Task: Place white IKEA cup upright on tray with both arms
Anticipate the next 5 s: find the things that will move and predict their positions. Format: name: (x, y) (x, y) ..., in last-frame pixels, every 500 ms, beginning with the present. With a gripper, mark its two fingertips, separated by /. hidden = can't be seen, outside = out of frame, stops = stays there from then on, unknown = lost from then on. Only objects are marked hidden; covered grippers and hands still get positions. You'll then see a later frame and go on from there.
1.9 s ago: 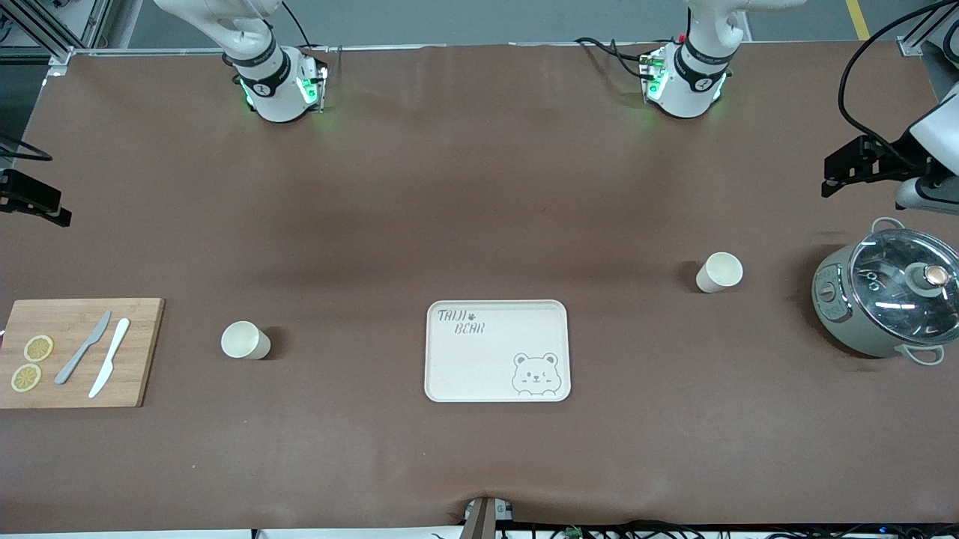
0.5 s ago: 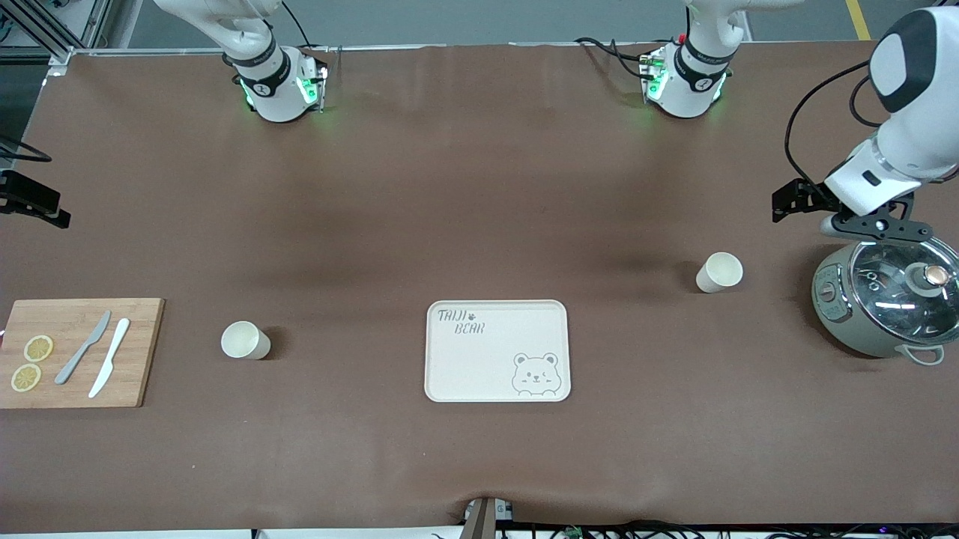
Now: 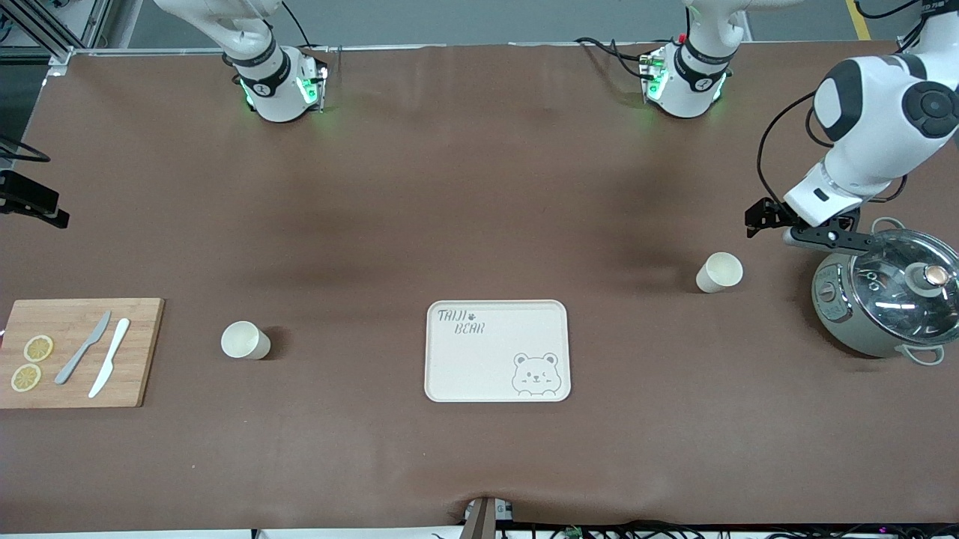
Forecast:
white cup: (719, 273) (719, 273) (719, 273) (719, 273) (719, 273) (719, 273) (724, 278) (717, 282) (697, 289) (660, 302) (613, 314)
robot's left gripper: (750, 234)/(797, 241) (742, 247)/(786, 254) (733, 260)/(776, 267) (725, 273)/(766, 279) (720, 277)/(760, 284) (725, 280)/(754, 285) (738, 283)/(742, 284) (739, 286)/(742, 287) (712, 294)/(716, 294) (676, 307)/(680, 307) (624, 315)/(628, 314)
robot's right gripper: outside/(66, 223) (7, 227)/(75, 223) (56, 266)/(124, 255) (124, 340)/(179, 319) (148, 379)/(190, 344) (188, 393)/(218, 352) (206, 392)/(235, 353) (187, 388)/(218, 352) (197, 388)/(226, 352) (204, 386)/(231, 349) (215, 379)/(240, 343)

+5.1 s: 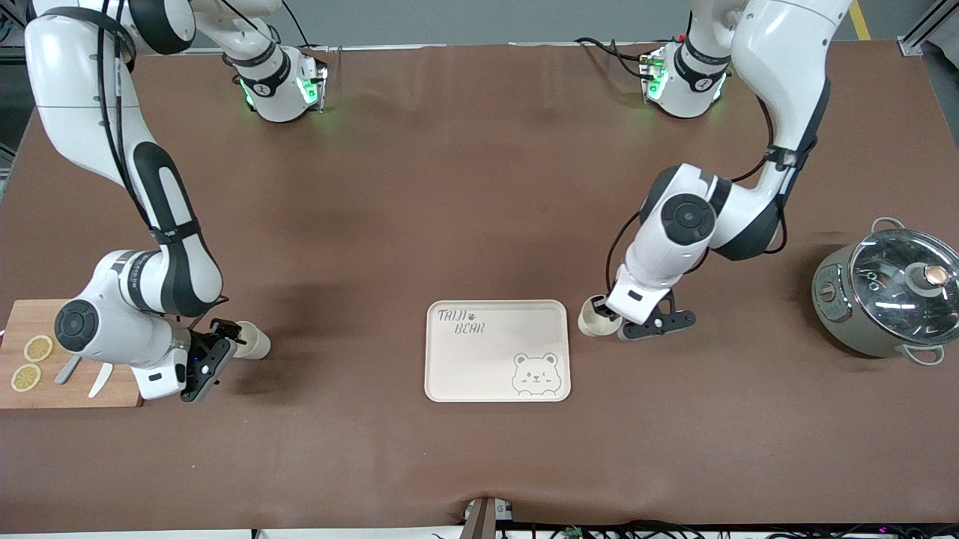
white cup: (599, 316) (570, 321) (561, 324) (552, 328) (542, 328) stops
white cup: (246, 340) (246, 340) (246, 343) (247, 345) (251, 345) (283, 332) (342, 326) (415, 322) (455, 323) (462, 328) (468, 332)
robot's left gripper: (612, 316)/(616, 316) (581, 320)/(585, 319) (564, 328)/(568, 326) (562, 330)/(566, 329) (556, 326)/(559, 325) (551, 325)/(555, 324) (547, 331)/(563, 325) (540, 334)/(579, 320) (566, 342)/(606, 324) (661, 359)/(706, 346) (737, 364)/(786, 358)
robot's right gripper: (216, 379)/(241, 343) (218, 379)/(243, 343) (229, 373)/(246, 348) (240, 362)/(241, 360) (242, 360)/(243, 359) (264, 347)/(266, 346) (334, 327)/(336, 327) (424, 317)/(426, 318) (439, 327)/(441, 327) (455, 327)/(457, 327) (456, 336)/(457, 336)

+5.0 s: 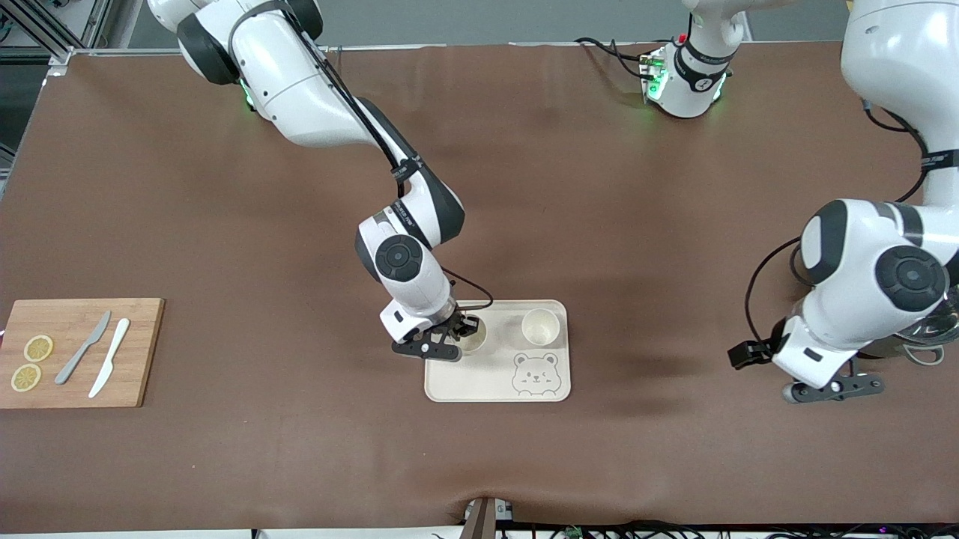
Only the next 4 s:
robot's left gripper: (736, 364)/(785, 358) (759, 339)/(812, 332) (787, 260)/(848, 255) (790, 221)/(853, 219) (774, 206)/(835, 207) (780, 203)/(843, 205) (782, 206)/(845, 211) (822, 209)/(890, 215) (828, 215)/(897, 220)
robot's right gripper: (456, 336)/(457, 336) (455, 338)/(457, 338) (437, 341)/(461, 343) (413, 338)/(456, 342) (349, 280)/(401, 285) (247, 193)/(307, 195) (88, 188)/(150, 184) (46, 195)/(109, 192) (50, 197)/(113, 194)

